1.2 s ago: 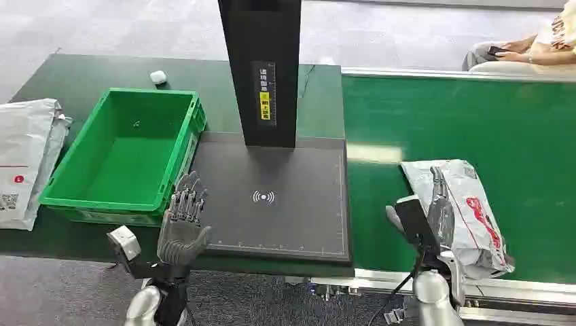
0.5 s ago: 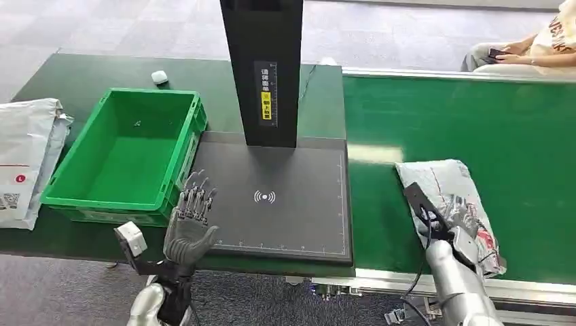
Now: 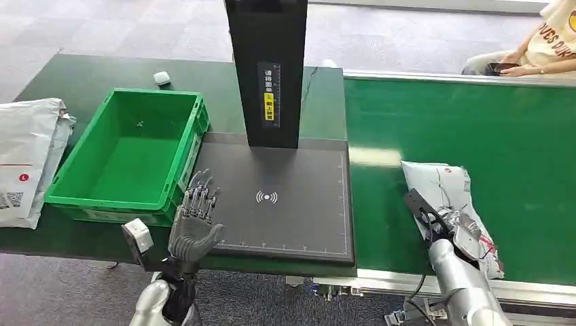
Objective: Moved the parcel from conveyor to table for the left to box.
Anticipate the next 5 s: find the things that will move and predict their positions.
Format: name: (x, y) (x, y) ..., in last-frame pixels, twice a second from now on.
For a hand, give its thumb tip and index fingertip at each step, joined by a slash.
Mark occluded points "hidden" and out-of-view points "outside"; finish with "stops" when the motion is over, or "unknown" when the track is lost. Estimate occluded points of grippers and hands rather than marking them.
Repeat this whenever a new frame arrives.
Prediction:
white parcel with red print: (452, 218) (466, 197) (439, 159) (346, 166) (280, 189) (280, 193) (278, 201) (282, 202) (287, 205) (281, 194) (267, 173)
white parcel with black print: hidden hidden hidden hidden hidden (574, 166) (573, 172) (572, 180) (571, 186) (570, 190) (569, 192)
left robot hand: (223, 226)/(218, 188) (219, 227)/(215, 192) (218, 225)/(213, 188) (216, 226)/(212, 189) (216, 231)/(212, 194) (215, 234)/(211, 196) (219, 232)/(207, 193) (238, 221)/(216, 184) (267, 205)/(248, 173) (267, 196)/(249, 166) (248, 192)/(230, 161)
right robot hand: (430, 219)/(455, 211) (441, 215)/(463, 199) (420, 188)/(443, 168) (351, 187)/(362, 168) (298, 202)/(292, 173) (293, 206)/(286, 153) (316, 200)/(329, 143) (361, 192)/(392, 145) (365, 207)/(400, 164) (375, 216)/(414, 175) (389, 221)/(431, 182)

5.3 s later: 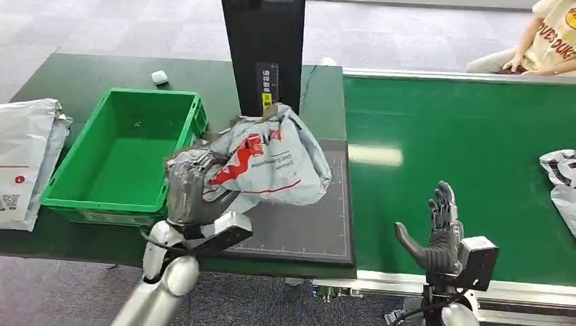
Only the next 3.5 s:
white parcel with red print: (258, 160) (87, 148) (29, 135) (27, 126) (72, 123) (95, 127) (103, 134) (112, 141)
white parcel with black print: (569, 194) (568, 195) (565, 197) (562, 198) (558, 199) (554, 199) (549, 199) (545, 198)
left robot hand: (236, 190)/(219, 159) (80, 190)/(44, 166) (20, 178)/(1, 150) (17, 152)/(8, 123) (56, 141)/(49, 114) (79, 146)/(62, 114) (92, 160)/(57, 120) (105, 174)/(52, 127)
right robot hand: (397, 224)/(442, 186) (413, 242)/(463, 203) (410, 242)/(459, 201) (402, 237)/(448, 194) (393, 236)/(436, 193) (390, 237)/(431, 194) stops

